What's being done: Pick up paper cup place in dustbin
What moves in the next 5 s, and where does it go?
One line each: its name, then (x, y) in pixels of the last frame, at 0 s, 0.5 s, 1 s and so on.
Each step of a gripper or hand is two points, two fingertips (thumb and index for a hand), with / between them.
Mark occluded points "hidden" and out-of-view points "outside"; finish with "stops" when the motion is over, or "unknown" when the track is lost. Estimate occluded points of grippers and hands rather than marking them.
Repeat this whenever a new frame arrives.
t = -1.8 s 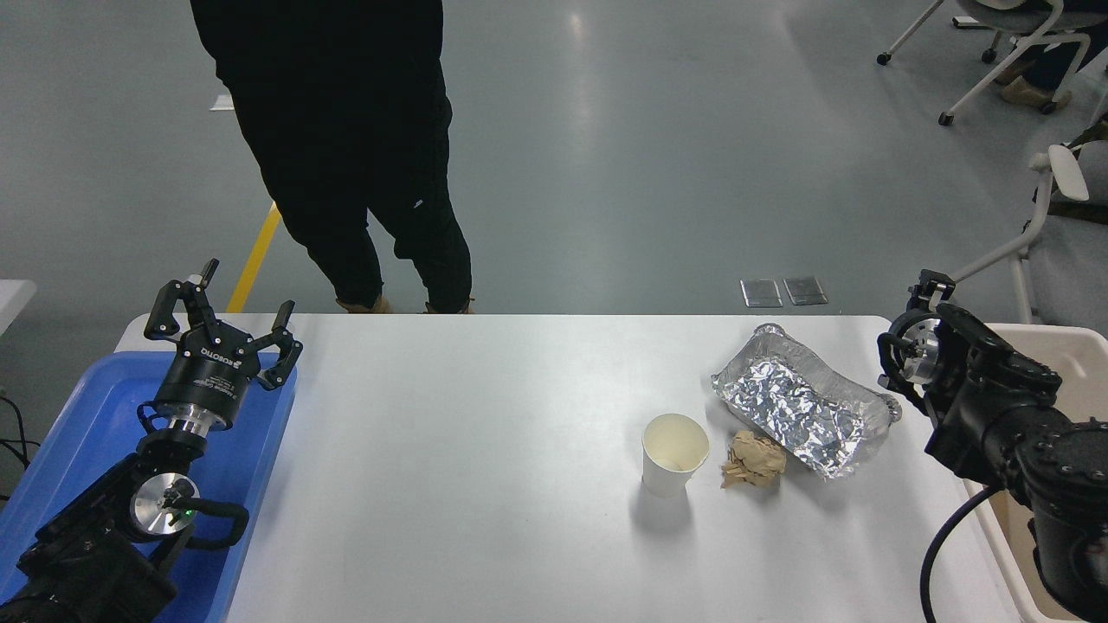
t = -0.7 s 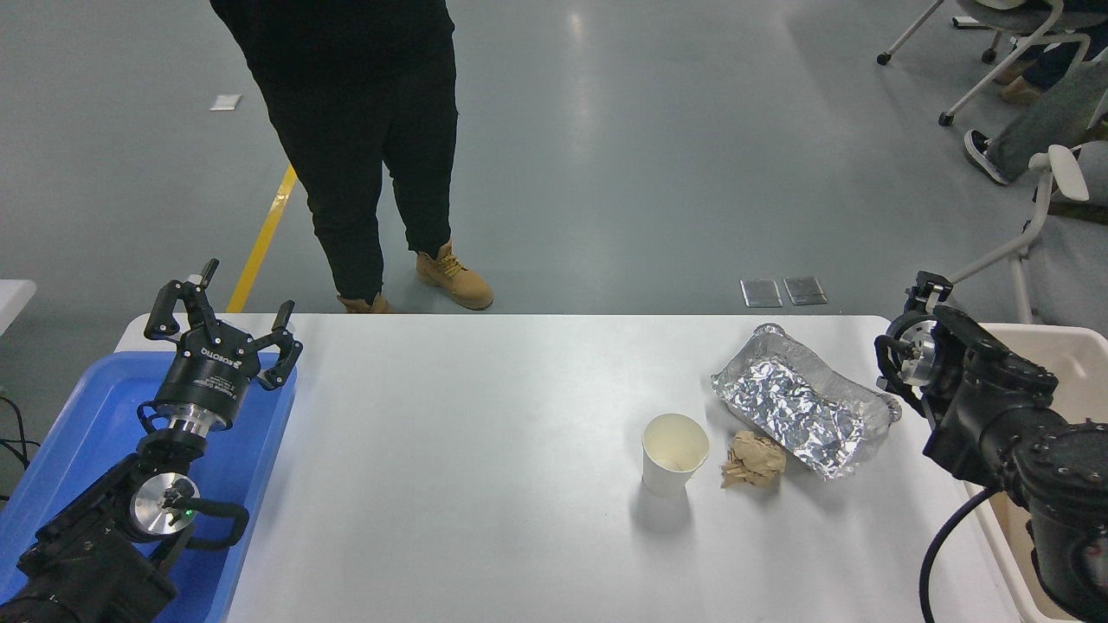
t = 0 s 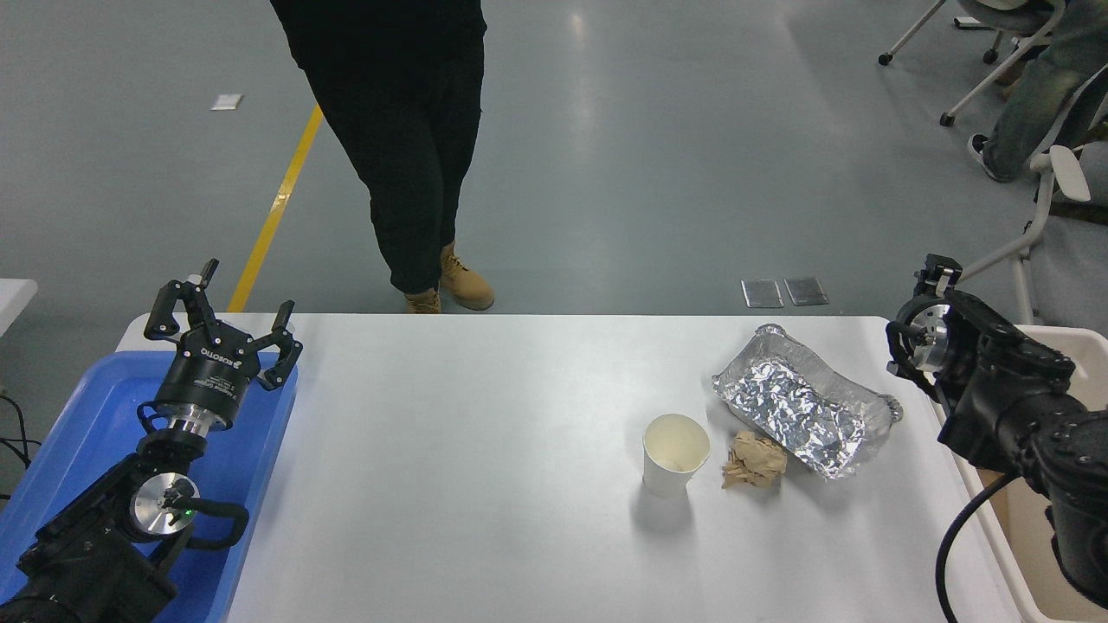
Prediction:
white paper cup: (673, 453) (673, 453) (673, 453) (673, 453) (673, 453) (673, 453) (673, 453) (673, 453) (673, 453) (677, 446) (691, 403)
left hand: outside outside outside outside outside outside outside (229, 36)/(222, 49) (226, 9)/(220, 20) outside (248, 69)/(260, 95)
robot's right gripper: (912, 282)/(888, 343) (930, 227)/(943, 293) (934, 235)/(1013, 263) (860, 274)/(950, 284) (823, 270)/(918, 272) (769, 357)/(855, 354) (707, 417)/(780, 419) (676, 442)/(745, 450) (674, 445)/(728, 454) (707, 453)/(707, 453) (715, 431)/(715, 431)

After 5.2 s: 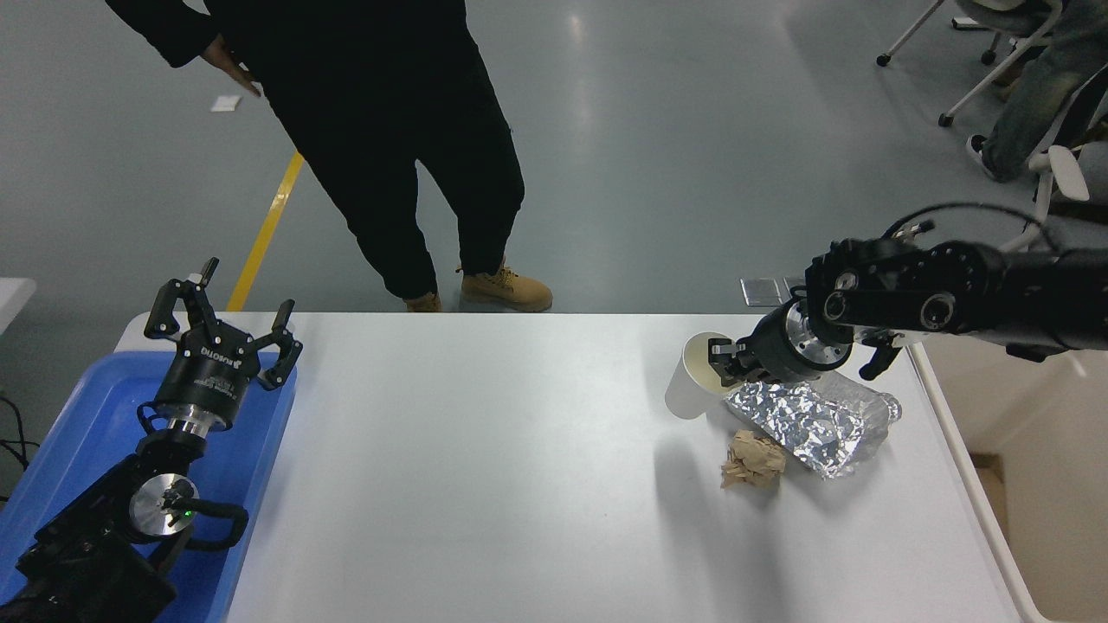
white paper cup: (699, 376) (742, 264) (781, 193) (814, 173) (1018, 168) (1085, 266) (1082, 391) (1070, 449) (1051, 466) hidden hidden
left hand: (248, 69)/(260, 95) (272, 86)/(265, 99) (306, 101)/(301, 115) (298, 65)/(300, 85) (299, 36)/(319, 61) (322, 65)/(319, 81) (344, 118)/(339, 140) outside outside outside outside
right hand: outside outside (473, 17)/(476, 28) outside (480, 9)/(478, 19) (491, 22)/(497, 33) (516, 45)/(519, 55) outside outside outside outside
robot's right gripper: (728, 397)/(728, 397) (780, 267)/(780, 267) (812, 211)/(812, 211) (853, 193)/(853, 193) (1032, 188)/(1032, 188) outside (1093, 427)/(1093, 427) (1088, 478)/(1088, 478) (1085, 442)/outside (1032, 328)/(1080, 389) (916, 221)/(974, 268)

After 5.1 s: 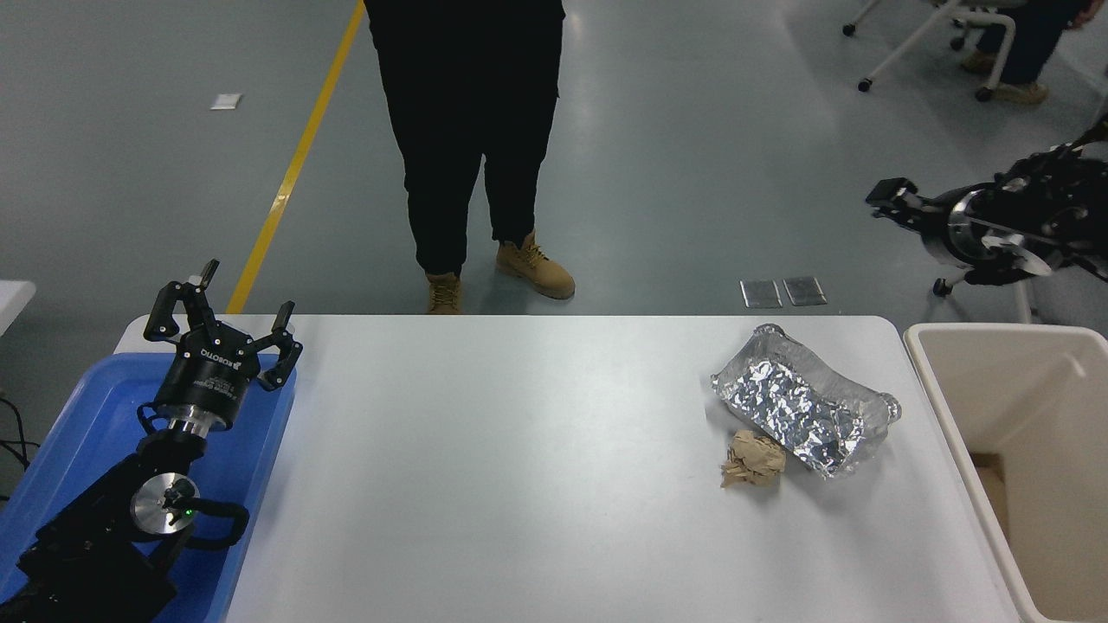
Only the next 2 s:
robot's right gripper: (896, 216)/(956, 261) (795, 233)/(866, 266) (772, 273)/(850, 299) (778, 298)/(861, 322) (778, 310)/(863, 333)

